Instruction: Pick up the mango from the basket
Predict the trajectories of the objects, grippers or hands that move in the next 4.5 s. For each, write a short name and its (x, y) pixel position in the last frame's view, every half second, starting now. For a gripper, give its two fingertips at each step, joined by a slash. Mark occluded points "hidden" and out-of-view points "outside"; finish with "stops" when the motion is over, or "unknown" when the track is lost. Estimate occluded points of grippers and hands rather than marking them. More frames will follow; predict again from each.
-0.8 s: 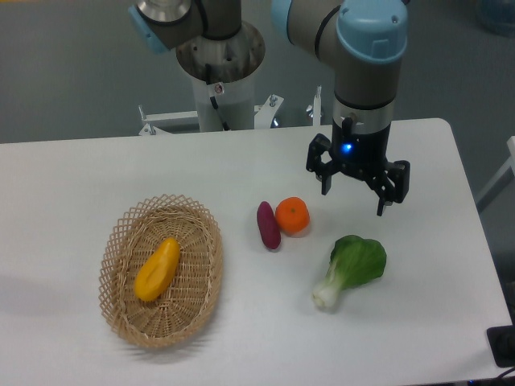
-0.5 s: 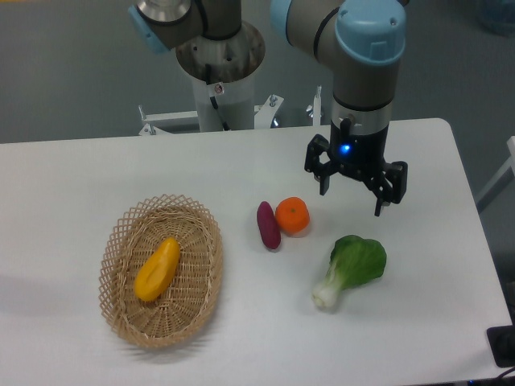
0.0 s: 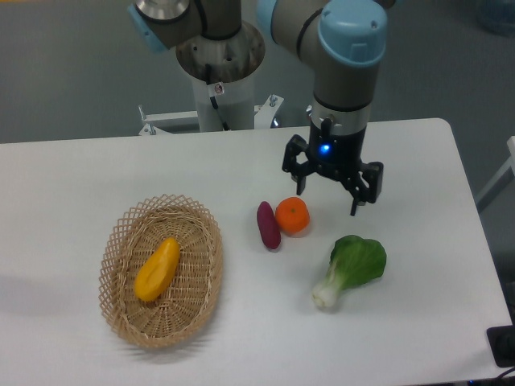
yellow mango: (157, 269) (157, 269) (157, 269) (157, 269) (157, 269) (157, 269) (156, 271) (154, 273) (171, 279) (243, 271)
gripper: (350, 214)/(301, 195) (291, 217)/(243, 201) (237, 249)/(191, 236) (193, 254)/(151, 238) (185, 255)/(146, 238) (182, 262)/(145, 245) (178, 261)/(151, 249) (173, 262)/(155, 254) (187, 266)/(167, 259) (260, 261)/(238, 255)

